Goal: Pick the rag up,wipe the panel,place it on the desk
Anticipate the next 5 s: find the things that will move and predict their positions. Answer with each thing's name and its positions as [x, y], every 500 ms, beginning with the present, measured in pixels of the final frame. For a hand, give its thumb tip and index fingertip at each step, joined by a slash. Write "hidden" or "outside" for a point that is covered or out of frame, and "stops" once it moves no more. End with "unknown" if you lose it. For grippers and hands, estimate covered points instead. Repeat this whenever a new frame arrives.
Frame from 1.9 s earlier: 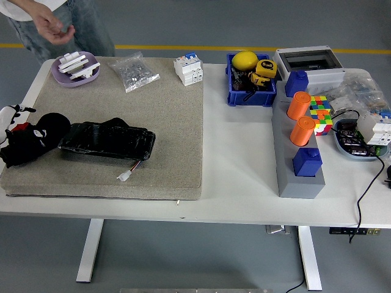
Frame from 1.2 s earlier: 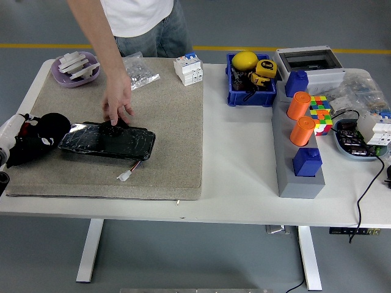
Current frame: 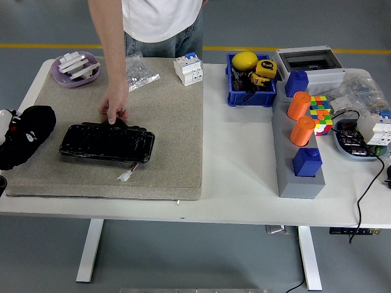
black rag with red patch: [26, 136] [35, 132] [49, 135] [68, 136] [92, 137] [112, 139] [129, 142] [127, 141] [110, 137] [76, 134] [58, 135]
white and black robot hand: [35, 138]/[23, 120] [46, 135]/[34, 114] [59, 138]/[50, 117] [76, 140]/[70, 118] [97, 140]/[93, 119] [117, 143]/[114, 121] [136, 147]/[134, 124] [134, 147]/[132, 123] [115, 143]/[112, 120] [83, 139]/[77, 117] [64, 138]/[56, 118]

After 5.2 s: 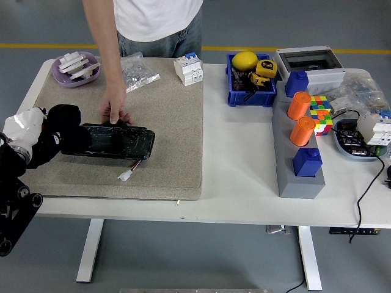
black rag with red patch: [56, 136] [80, 136] [109, 140] [127, 146] [127, 147] [109, 143] [88, 141] [73, 141] [65, 140] [84, 140] [109, 142]
white and black robot hand: [61, 139]/[53, 119] [83, 140]/[78, 119] [114, 145]/[112, 123] [134, 152]/[133, 129] [134, 153]/[133, 130] [114, 149]/[110, 126] [92, 147]/[87, 124] [77, 146]/[71, 124] [69, 146]/[63, 124] [87, 146]/[82, 123] [114, 148]/[111, 126]

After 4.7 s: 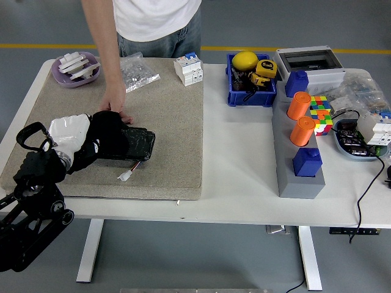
black rag with red patch: [97, 141] [118, 143] [124, 145] [126, 145] [109, 140] [85, 137] [61, 137] [43, 136] [32, 136] [35, 145] [34, 145]
white and black robot hand: [100, 146]/[96, 124] [123, 150]/[120, 127] [130, 152]/[128, 129] [132, 152]/[130, 129] [113, 146]/[109, 123] [90, 143]/[85, 121] [66, 143]/[59, 121] [50, 142]/[42, 120] [41, 141]/[33, 119] [43, 146]/[37, 124] [42, 146]/[36, 125]
human hand: [114, 124]/[104, 121] [114, 124]/[104, 121] [114, 124]/[104, 121] [114, 124]/[104, 121] [113, 124]/[104, 121] [113, 124]/[104, 121] [112, 123]/[103, 121] [92, 67]/[83, 68] [71, 10]/[64, 15] outside outside

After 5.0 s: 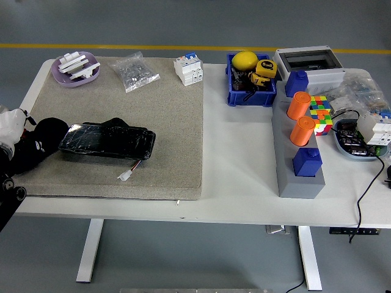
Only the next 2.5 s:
white and black robot hand: [42, 146]/[36, 125] [44, 135]/[25, 108] [43, 119]/[16, 91] [42, 111]/[13, 85] [43, 114]/[14, 89] [45, 114]/[16, 90]

